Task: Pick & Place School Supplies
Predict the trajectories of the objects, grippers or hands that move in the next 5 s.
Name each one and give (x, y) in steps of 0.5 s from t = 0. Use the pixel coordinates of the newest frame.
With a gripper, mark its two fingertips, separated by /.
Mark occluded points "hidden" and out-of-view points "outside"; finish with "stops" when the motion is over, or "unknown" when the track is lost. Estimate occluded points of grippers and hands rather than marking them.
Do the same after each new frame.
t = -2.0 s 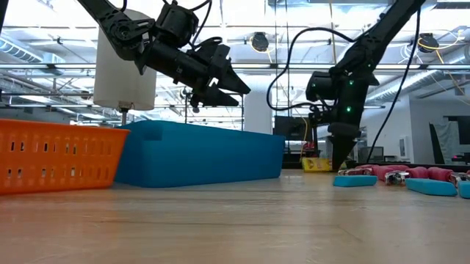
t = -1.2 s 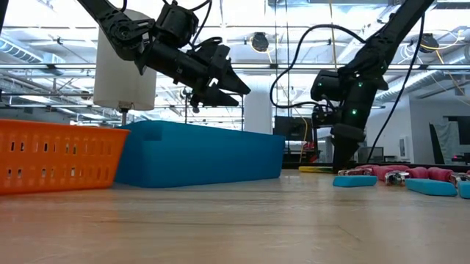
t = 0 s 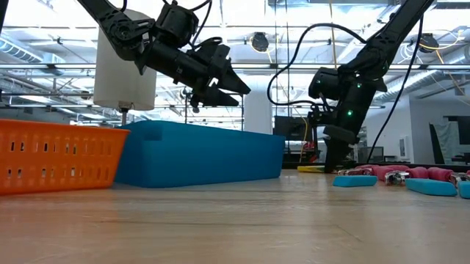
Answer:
yellow crayon box: (317, 169) (310, 151) (293, 119) (281, 96) (278, 91) (279, 92) (281, 94) (282, 95) (283, 93) (262, 72) (155, 33)
robot's left gripper: (239, 103)/(250, 92) (239, 103)/(251, 90) (240, 105)/(253, 83) (244, 99)/(257, 75) (264, 99)/(277, 73) (269, 96)/(280, 68) (271, 92)/(277, 77) (271, 90)/(275, 82) (271, 87)/(273, 83) (266, 66)/(267, 62) (152, 36)/(151, 30)
robot's right gripper: (331, 170)/(333, 169) (322, 154)/(324, 153) (301, 116)/(302, 116) (287, 98)/(288, 97) (285, 94)/(286, 94) (288, 98)/(288, 97) (289, 99)/(290, 99) (289, 100)/(290, 99) (290, 100)/(292, 101) (317, 84)/(322, 86) (322, 89)/(328, 92)

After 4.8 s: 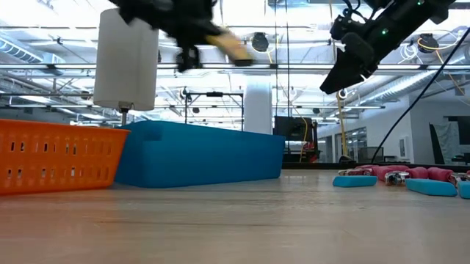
yellow crayon box: (229, 46) (43, 13) hidden hidden hidden hidden hidden hidden hidden hidden hidden
robot's left gripper: (220, 41)/(220, 37) outside outside outside outside outside outside outside outside (179, 42)/(179, 12) (236, 102)/(243, 91)
robot's right gripper: (323, 87)/(328, 89) (321, 96)/(327, 98) (309, 84)/(313, 89) (307, 81)/(311, 87) (307, 82)/(311, 87) (307, 82)/(311, 87) (307, 83)/(311, 88) (305, 83)/(309, 88) (304, 83)/(308, 88) (307, 86)/(310, 90) (337, 114)/(340, 117)

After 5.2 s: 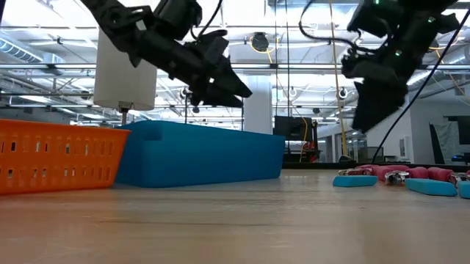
blue eraser: hidden hidden hidden hidden hidden hidden hidden (435, 114) (323, 80) (296, 79) (290, 72)
robot's left gripper: (243, 105)/(251, 96) (249, 95)/(256, 87) (249, 97)/(257, 88) (247, 101)/(255, 91) (246, 102)/(255, 90) (247, 102)/(256, 90) (247, 102)/(256, 89) (247, 103)/(257, 88) (250, 98)/(261, 76) (256, 78)/(267, 55) (262, 74)/(272, 50)
robot's right gripper: (355, 125)/(364, 128) (387, 134)/(390, 146) (426, 52)/(393, 92) outside outside outside outside (452, 110)/(433, 110) (331, 95)/(330, 90) (302, 78)/(302, 74) (301, 78)/(301, 75)

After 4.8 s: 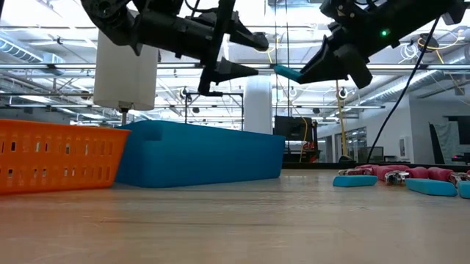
blue eraser: (290, 73) (289, 71) (288, 70) (288, 70) (288, 70) (287, 70) (287, 70) (286, 71) (267, 47) (133, 53) (41, 69)
robot's left gripper: (259, 71)/(269, 47) (282, 77)/(292, 52) (284, 73)/(294, 48) (285, 71)/(291, 58) (284, 70)/(287, 63) (282, 74)/(290, 57) (283, 71)/(288, 60) (285, 68)/(287, 64) (266, 43)/(267, 40) (121, 57)/(121, 53) (51, 66)/(50, 62)
robot's right gripper: (301, 79)/(301, 75) (300, 76)/(300, 73) (300, 76)/(300, 73) (300, 76)/(300, 73) (300, 76)/(300, 72) (300, 76)/(300, 73) (300, 76)/(300, 73) (299, 76)/(301, 74) (310, 35)/(313, 41) stops

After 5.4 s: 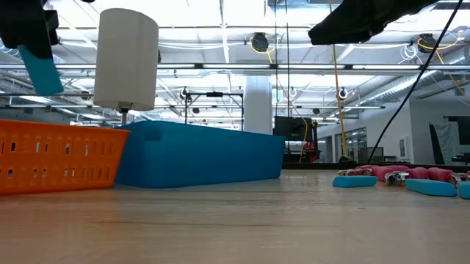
blue eraser: (40, 68) (28, 106) (15, 143) (3, 180) stops
blue eraser: (466, 190) (466, 190) (466, 190) (466, 190) (465, 190) (460, 190) (436, 174) (360, 114) (295, 69) (283, 70) (281, 67)
blue eraser: (431, 187) (431, 187) (431, 187) (431, 187) (430, 187) (427, 186) (417, 185) (410, 185) stops
robot's left gripper: (49, 67)/(47, 60) (55, 76)/(50, 58) (110, 64)/(104, 40) (154, 54)/(151, 31) (166, 58)/(167, 38) (166, 58)/(168, 38) (166, 58)/(168, 38) (197, 27)/(201, 2) (225, 36)/(236, 16) (257, 70)/(270, 52) (273, 79)/(287, 59)
robot's right gripper: (311, 36)/(314, 41) (311, 36)/(314, 41) (338, 36)/(325, 50) (445, 134)/(408, 137) outside/(447, 186) outside/(456, 191) outside/(462, 187) (370, 115)/(362, 112) (301, 76)/(300, 72) (293, 77)/(292, 73) (292, 76)/(292, 72)

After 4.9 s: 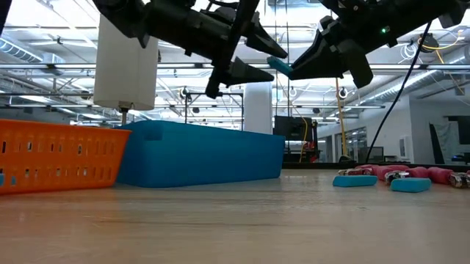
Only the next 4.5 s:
blue eraser: (281, 67) (281, 67) (280, 68) (280, 69) (280, 70) (269, 60) (225, 54) (153, 63) (94, 85) (48, 110)
robot's left gripper: (274, 77)/(287, 56) (273, 78)/(286, 58) (276, 75)/(285, 60) (280, 68)/(282, 64) (280, 67)/(282, 64) (278, 63)/(280, 60) (225, 49)/(226, 45) (152, 60)/(153, 57) (65, 80)/(65, 77) (41, 101)/(41, 99)
robot's right gripper: (292, 76)/(292, 72) (292, 76)/(292, 72) (292, 76)/(292, 72) (292, 76)/(292, 72) (291, 75)/(292, 72) (302, 55)/(305, 60) (322, 50)/(324, 57) (326, 61)/(327, 67) (339, 48)/(337, 60) (342, 47)/(340, 59)

